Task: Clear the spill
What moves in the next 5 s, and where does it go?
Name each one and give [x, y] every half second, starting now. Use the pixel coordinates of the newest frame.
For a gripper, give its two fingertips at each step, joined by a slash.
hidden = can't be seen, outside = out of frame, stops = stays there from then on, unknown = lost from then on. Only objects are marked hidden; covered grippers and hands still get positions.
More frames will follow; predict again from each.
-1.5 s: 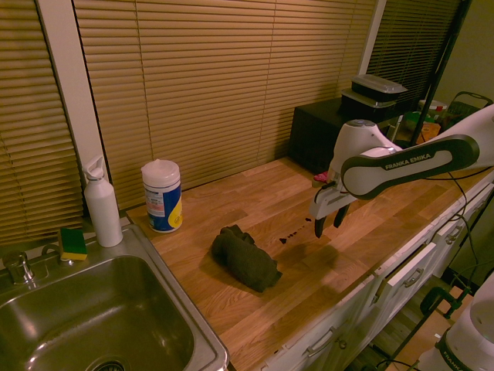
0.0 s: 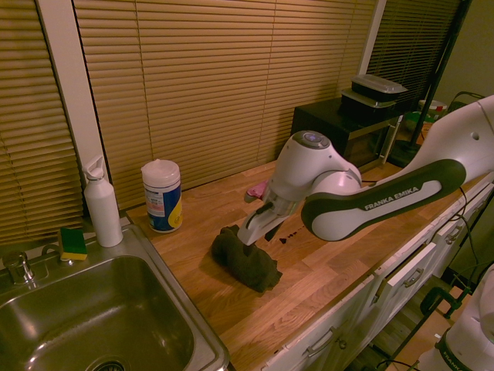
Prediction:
dark green rolled towel: [246, 259] [246, 259] [246, 259] [247, 259] [252, 255] [261, 246] [279, 234] [297, 227] [318, 222] [322, 222] [306, 235]
gripper: [271, 237]/[251, 250] [247, 237]/[226, 251] [242, 240]/[219, 253] [240, 242]/[225, 250] [242, 238]/[234, 242] [259, 229]/[255, 230] [282, 215]/[278, 216] [299, 211]/[295, 212] [325, 207]/[321, 208] [326, 206]/[322, 207] [302, 218]/[298, 220]

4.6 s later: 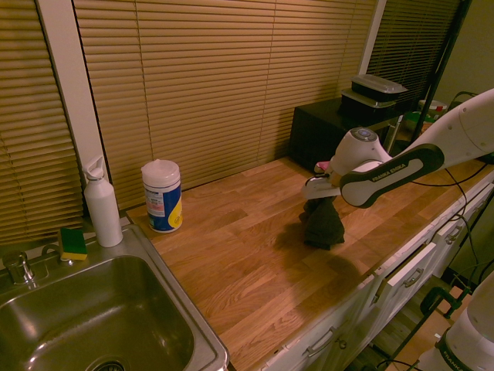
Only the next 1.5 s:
dark green rolled towel: [322, 222] [302, 238] [284, 252] [255, 262]
gripper: [322, 208]/[318, 209] [298, 221]/[293, 223] [274, 235]/[269, 237] [241, 245]/[237, 247]

